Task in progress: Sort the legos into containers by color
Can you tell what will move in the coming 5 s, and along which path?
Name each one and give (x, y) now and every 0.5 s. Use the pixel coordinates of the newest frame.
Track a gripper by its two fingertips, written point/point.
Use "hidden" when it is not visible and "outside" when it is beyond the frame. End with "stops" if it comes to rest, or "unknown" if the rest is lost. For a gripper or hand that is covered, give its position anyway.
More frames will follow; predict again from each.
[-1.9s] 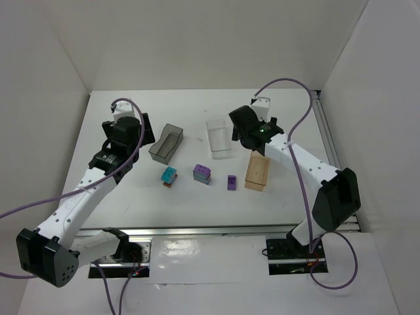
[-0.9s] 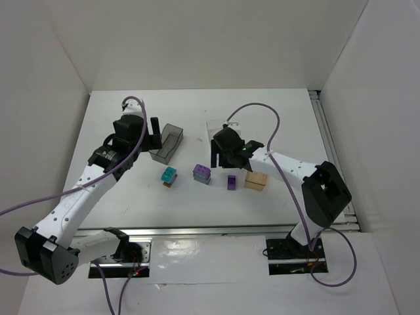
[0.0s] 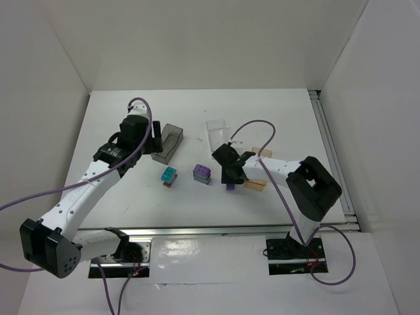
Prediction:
purple lego with orange print: (230, 182) (221, 153) hidden hidden (216, 129) hidden (216, 129) stops
rounded purple lego: (201, 171) (201, 171) (201, 171) (201, 171) (202, 170) (204, 162) (205, 164) (204, 168) (203, 166) (210, 144) (217, 137)
purple lego with orange print: (201, 179) (201, 179) (201, 179) (201, 179) (201, 178) (199, 171) (196, 177) (192, 183) (190, 183) (185, 171) (177, 158)
long teal lego brick: (201, 177) (201, 177) (201, 177) (201, 177) (201, 176) (200, 168) (198, 173) (196, 178) (194, 178) (188, 166) (180, 153)
flat orange lego plate: (201, 175) (201, 175) (201, 175) (201, 175) (201, 174) (201, 166) (201, 170) (199, 174) (198, 173) (191, 162) (182, 149)
robot's left gripper: (140, 142)/(160, 141) (133, 134)/(157, 132) (123, 135)/(148, 130) (129, 136)/(153, 133) (129, 138)/(153, 136) (160, 145)/(179, 150) (189, 157)/(192, 169) (192, 163)/(191, 173) (196, 172)/(195, 174) (190, 162)/(191, 164) (174, 147)/(177, 148)
robot's right gripper: (227, 181)/(235, 181) (218, 149)/(227, 150) (211, 132)/(228, 133) (198, 156)/(216, 146) (198, 175)/(207, 167) (201, 167)/(207, 162) (202, 164)/(205, 160) (201, 172)/(203, 168) (199, 170)/(201, 166) (212, 138)/(218, 136) (211, 135)/(226, 135)

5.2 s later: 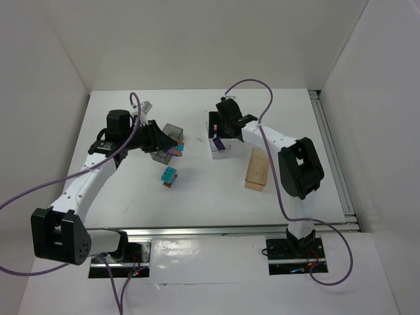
purple lego with orange print: (173, 152) (183, 146) (184, 143) (184, 144) (186, 148) (208, 138) hidden (220, 133) hidden hidden (220, 133)
long teal lego brick: (175, 147) (184, 140) (186, 137) (186, 137) (185, 138) (182, 142) (181, 150) (188, 158) (190, 160) stops
flat orange lego plate: (177, 143) (185, 135) (186, 133) (186, 133) (186, 134) (183, 138) (182, 145) (191, 153) (192, 155) stops
robot's left gripper: (170, 144)/(174, 143) (181, 137)/(182, 137) (182, 134)/(183, 134) (182, 134)/(182, 134) (182, 134)/(183, 134) (178, 134)/(180, 133) (176, 148)/(178, 147) (187, 153)/(187, 154) (188, 155)/(188, 157) stops
robot's right gripper: (211, 135)/(230, 135) (198, 140)/(208, 140) (187, 146)/(193, 146) (185, 145)/(187, 144) (188, 154)/(193, 153) (213, 141)/(221, 141) (210, 135)/(228, 134) (199, 135)/(211, 130) (193, 156)/(198, 149) (193, 160)/(195, 155) (193, 164)/(194, 162)

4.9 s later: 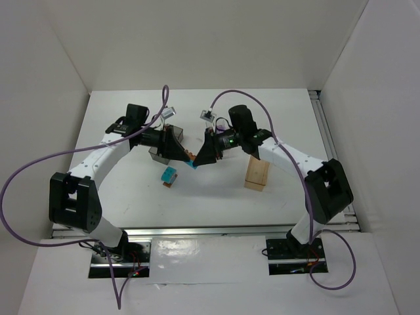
long teal lego brick: (189, 163) (189, 163) (191, 161) (192, 161) (192, 161) (192, 161) (192, 161) (192, 158) (189, 153) (171, 142) (165, 148)
flat orange lego plate: (192, 157) (192, 157) (194, 156) (194, 155) (194, 155) (195, 156) (203, 154) (227, 146) (249, 140) hidden (259, 172)
robot's left gripper: (189, 157)/(189, 158) (190, 157)/(190, 159) (190, 156)/(190, 159) (190, 156)/(190, 158) (190, 156)/(190, 158) (191, 156)/(191, 158) (191, 156)/(191, 158) (192, 157)/(192, 159) (185, 149)/(187, 150) (159, 135)/(164, 134) (152, 140)/(169, 136)
robot's right gripper: (193, 164)/(194, 161) (193, 164)/(195, 162) (195, 162)/(197, 160) (195, 162)/(197, 160) (195, 161)/(197, 159) (195, 158)/(197, 155) (195, 159)/(197, 156) (213, 147)/(216, 146) (251, 144)/(258, 148) (258, 162)/(269, 167) (250, 154)/(268, 160)

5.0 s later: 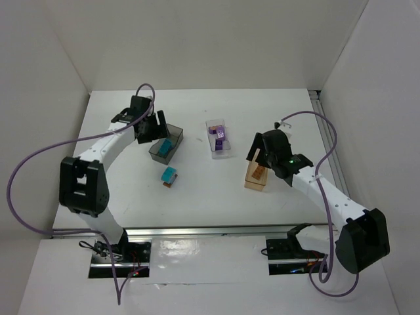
rounded teal printed lego: (169, 174) (169, 174) (171, 176) (182, 170) (194, 154) (194, 155) (188, 149) (179, 146) (163, 145) (158, 148) (157, 148)
small teal lego brick: (170, 178) (170, 178) (172, 180) (186, 174) (202, 157) (202, 158) (211, 151) (220, 150) (227, 152) (226, 154) (217, 162)
flat orange lego plate: (170, 180) (170, 180) (172, 182) (187, 176) (206, 158) (207, 160) (216, 154) (225, 153) (232, 155) (230, 157) (222, 164)
robot's left gripper: (152, 140)/(169, 136) (158, 164)/(178, 165) (166, 174)/(177, 176) (179, 171)/(183, 171) (194, 150)/(195, 151) (194, 153)/(194, 154) (192, 151)/(192, 152) (186, 133)/(187, 133) (159, 148)/(163, 147) (159, 139)/(176, 138) (201, 153)/(204, 160)
robot's right gripper: (250, 154)/(268, 160) (239, 157)/(259, 161) (239, 157)/(259, 161) (230, 160)/(249, 161) (208, 159)/(217, 154) (206, 157)/(209, 154) (210, 155)/(211, 153) (224, 151)/(228, 151) (231, 152)/(237, 152) (228, 154)/(233, 154) (220, 162)/(223, 160)

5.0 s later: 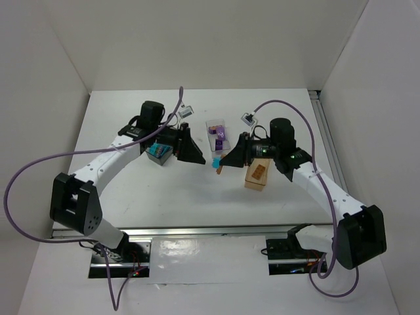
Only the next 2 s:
small teal lego brick: (216, 163) (215, 162) (209, 153) (186, 142) (168, 143)
flat orange lego plate: (221, 164) (221, 163) (225, 161) (245, 162) (256, 164)
robot's left gripper: (203, 154)/(205, 161) (215, 162)/(215, 168) (215, 161)/(215, 161) (182, 137)/(182, 137) (164, 144)/(164, 144)
robot's right gripper: (220, 162)/(222, 160) (219, 161)/(221, 159) (221, 159)/(223, 157) (246, 156)/(253, 157) (252, 159)/(270, 164)

